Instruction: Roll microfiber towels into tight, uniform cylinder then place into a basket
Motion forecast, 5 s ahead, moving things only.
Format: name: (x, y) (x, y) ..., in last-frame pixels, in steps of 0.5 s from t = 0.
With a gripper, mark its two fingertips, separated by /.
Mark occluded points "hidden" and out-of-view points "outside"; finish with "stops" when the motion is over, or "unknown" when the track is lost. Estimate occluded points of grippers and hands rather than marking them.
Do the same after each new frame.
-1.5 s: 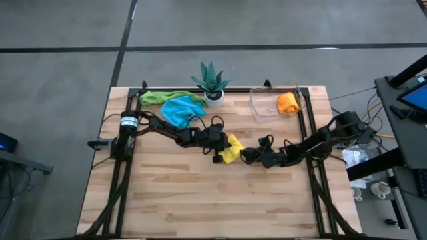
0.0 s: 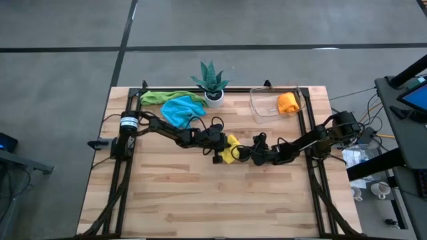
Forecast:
yellow microfiber towel: (231, 149) (232, 148) (234, 148) (233, 151) (232, 154) (231, 156) (230, 155) (232, 157) stops
robot's left gripper: (229, 147)/(229, 147) (230, 146)/(230, 146) (227, 144)/(227, 144) (214, 133)/(214, 133) (219, 131)/(219, 131) (221, 118)/(221, 118) (220, 119)/(220, 119) (219, 120)/(219, 120) (225, 133)/(225, 133) (231, 143)/(231, 143) (230, 154)/(230, 154)
robot's right gripper: (237, 148)/(242, 148) (241, 148)/(242, 148) (245, 146)/(245, 146) (243, 143)/(243, 143) (242, 148)/(242, 148) (237, 154)/(237, 154) (237, 152)/(237, 152) (238, 155)/(238, 155) (238, 159)/(238, 159) stops

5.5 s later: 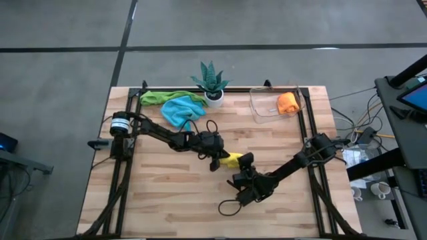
robot's left gripper: (229, 156)/(229, 156) (229, 164)/(229, 164) (229, 163)/(229, 163) (232, 168)/(232, 168) (231, 168)/(231, 168) (231, 169)/(231, 169) (231, 168)/(231, 168) (224, 169)/(224, 169) (220, 151)/(220, 151) (222, 142)/(222, 142) (225, 154)/(225, 154)
robot's right gripper: (238, 160)/(238, 160) (238, 160)/(238, 160) (238, 160)/(238, 160) (238, 160)/(238, 160) (248, 161)/(248, 158) (242, 156)/(242, 156) (238, 159)/(238, 159) (238, 159)/(238, 159) (239, 155)/(239, 155) (235, 156)/(235, 156) (233, 153)/(233, 153)

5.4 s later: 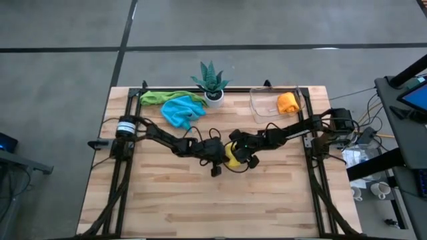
robot's left gripper: (229, 161)/(229, 161) (224, 162)/(224, 162) (223, 156)/(223, 156) (223, 156)/(223, 156) (222, 156)/(222, 156) (222, 156)/(222, 156) (222, 158)/(222, 158) (224, 160)/(224, 160) (223, 160)/(223, 160) (226, 151)/(226, 151) (227, 156)/(227, 156)
robot's right gripper: (233, 153)/(233, 153) (233, 153)/(233, 153) (232, 151)/(232, 151) (231, 150)/(230, 148) (242, 149)/(245, 143) (245, 154)/(250, 153) (236, 156)/(242, 155) stops

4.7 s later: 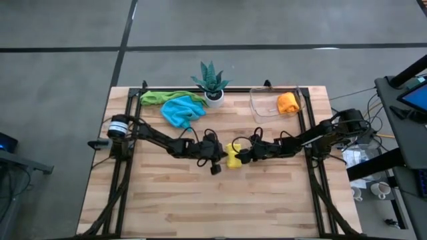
yellow microfiber towel: (234, 155) (234, 155) (234, 155) (234, 155) (236, 153) (239, 149) (260, 126) (281, 102) (279, 104) (278, 105) (276, 107)
robot's right gripper: (235, 156)/(241, 155) (234, 156)/(240, 154) (234, 157)/(240, 155) (229, 158)/(235, 156) (233, 158)/(234, 157) (237, 151)/(237, 151) (263, 108)/(264, 108) (275, 100)/(276, 100) (273, 106)/(274, 106) (273, 108)/(274, 107) (271, 108)/(277, 105)

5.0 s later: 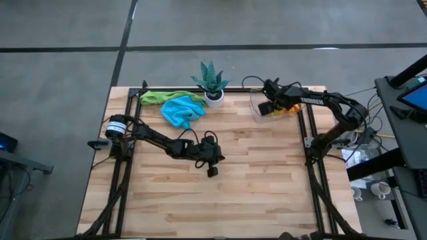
robot's right gripper: (271, 108)/(277, 105) (281, 101)/(289, 99) (268, 106)/(268, 106) (258, 107)/(261, 105) (259, 105)/(259, 105) (266, 105)/(266, 105) (269, 105)/(269, 105) (274, 105)/(274, 105) (276, 96)/(276, 96) (259, 99)/(259, 99) (267, 102)/(267, 102)

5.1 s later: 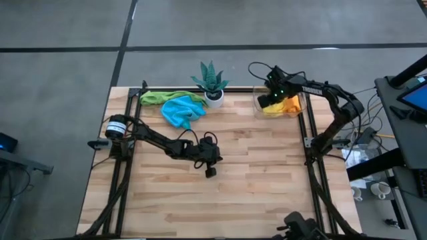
robot's right gripper: (268, 103)/(268, 103) (280, 100)/(280, 100) (268, 98)/(268, 98) (258, 105)/(258, 105) (274, 103)/(274, 103) (267, 99)/(267, 99) (257, 106)/(257, 106) (261, 106)/(261, 106) (265, 103)/(265, 103) (270, 102)/(270, 102) (272, 101)/(272, 101)

